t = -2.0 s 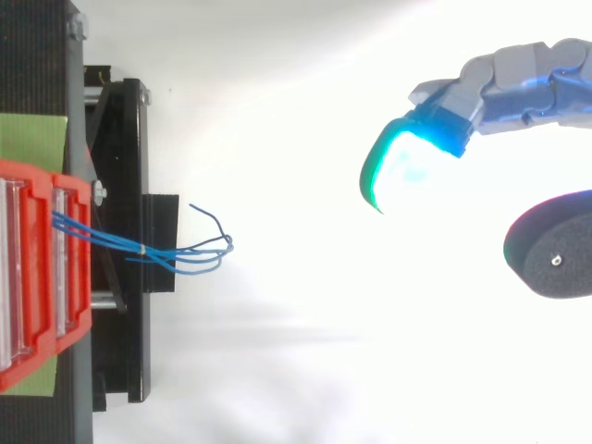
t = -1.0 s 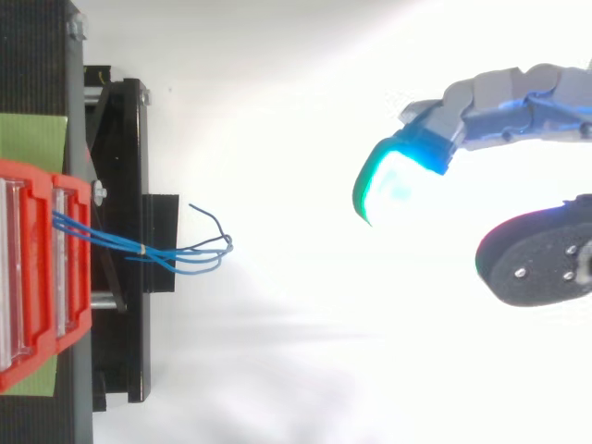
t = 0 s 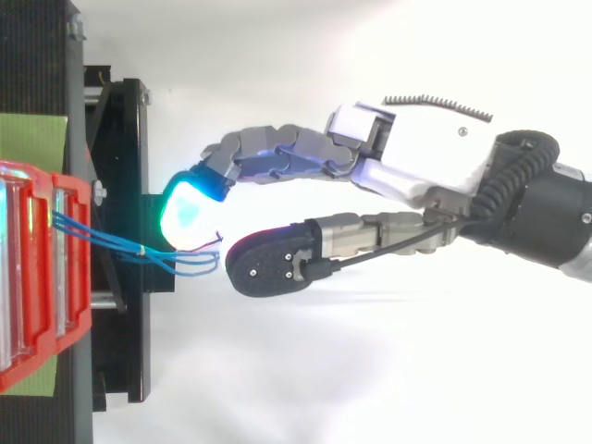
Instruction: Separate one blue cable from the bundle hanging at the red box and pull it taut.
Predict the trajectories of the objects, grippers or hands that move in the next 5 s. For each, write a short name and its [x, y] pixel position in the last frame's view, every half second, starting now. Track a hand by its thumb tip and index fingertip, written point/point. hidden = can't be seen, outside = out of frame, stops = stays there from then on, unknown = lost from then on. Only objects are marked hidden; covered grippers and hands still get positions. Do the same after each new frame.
blue cable bundle: [142, 249] [142, 248] [145, 248] [150, 255] [153, 261] [153, 267] [153, 272] [153, 273] [156, 274] [163, 279] [166, 282]
five-fingered robot hand: [227, 267]/[176, 246] [189, 274]/[140, 258] [174, 309]/[128, 278] [164, 321]/[137, 297] [161, 327]/[144, 309] [164, 334]/[147, 317] [166, 342]/[151, 325] [163, 328]/[154, 329] [163, 329]/[156, 331] [174, 360]/[160, 333] [182, 374]/[164, 335]

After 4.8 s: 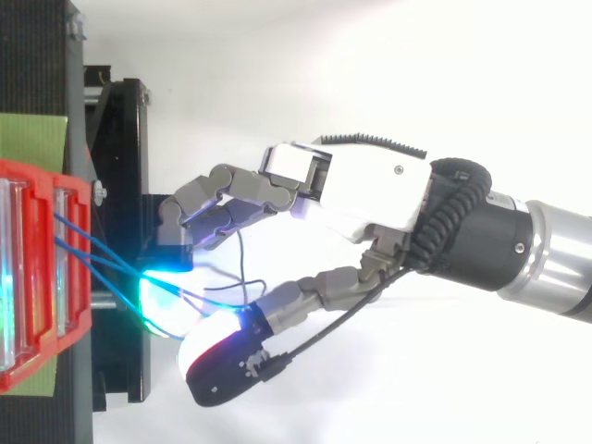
blue cable bundle: [166, 283] [164, 282] [162, 280] [164, 268] [167, 260] [171, 259] [171, 261] [168, 265] [165, 262] [169, 264] [174, 267]
five-fingered robot hand: [186, 382]/[165, 335] [176, 363]/[164, 336] [166, 343]/[164, 338] [174, 322]/[167, 320] [178, 308]/[171, 307] [176, 307]/[176, 303] [184, 323]/[179, 303] [195, 341]/[180, 305] [185, 320]/[181, 306] [194, 335]/[187, 306] [203, 350]/[193, 305]

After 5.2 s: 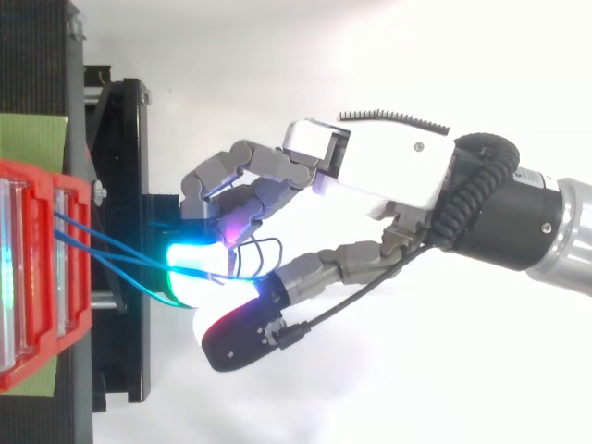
blue cable bundle: [174, 267] [169, 266] [178, 273] [180, 276] [174, 279] [177, 281] [175, 284] [179, 286] stops
five-fingered robot hand: [201, 346]/[194, 305] [186, 304]/[197, 307] [188, 320]/[196, 307] [191, 324]/[199, 309] [193, 331]/[198, 314] [193, 339]/[194, 316] [197, 349]/[192, 319] [201, 359]/[190, 321] [201, 360]/[187, 323] [193, 342]/[192, 325] [213, 355]/[206, 327]

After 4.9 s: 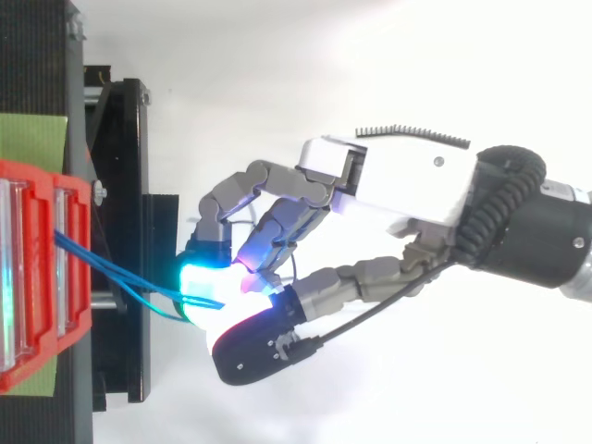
blue cable bundle: [179, 289] [184, 284] [191, 287] [189, 292] [186, 297] [186, 301] [186, 305] [186, 304] [187, 302] [188, 304] [191, 308]
five-fingered robot hand: [212, 359]/[204, 327] [216, 341]/[216, 324] [218, 357]/[216, 332] [218, 363]/[215, 338] [217, 370]/[214, 345] [217, 375]/[211, 347] [217, 380]/[208, 348] [214, 376]/[205, 349] [211, 369]/[201, 350] [214, 378]/[207, 354] [218, 392]/[215, 359]

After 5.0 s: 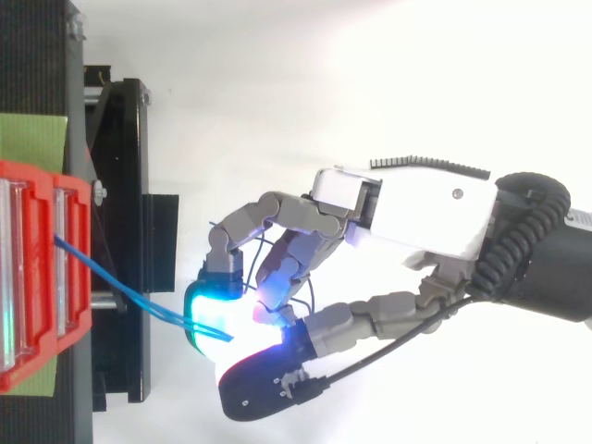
five-fingered robot hand: [218, 392]/[215, 359] [220, 393]/[218, 359] [221, 395]/[221, 360] [223, 396]/[224, 360] [219, 387]/[225, 360] [220, 388]/[226, 360] [232, 409]/[226, 360] [225, 394]/[226, 360] [225, 397]/[230, 357] [229, 396]/[234, 356] [234, 398]/[235, 355]

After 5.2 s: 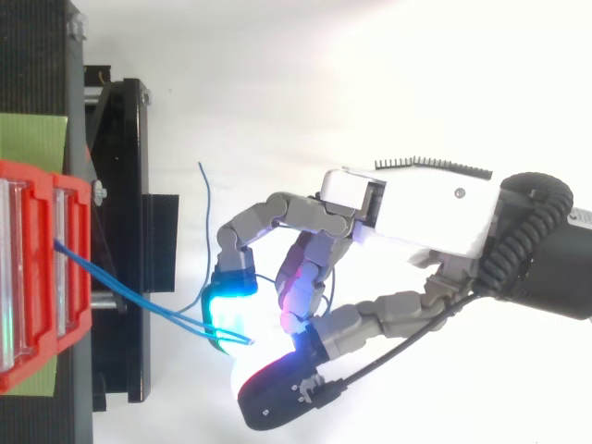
blue cable bundle: [196, 304] [197, 306] [199, 307] [200, 309] [198, 313] [196, 315] [194, 302] [188, 296] [181, 294] [184, 297] [187, 300]
five-fingered robot hand: [236, 401]/[236, 355] [236, 401]/[238, 354] [235, 400]/[240, 353] [235, 400]/[242, 352] [248, 415]/[239, 354] [239, 407]/[229, 356] [216, 350]/[221, 350] [218, 360]/[217, 348] [224, 378]/[214, 347] [230, 387]/[218, 351] [237, 395]/[222, 355]

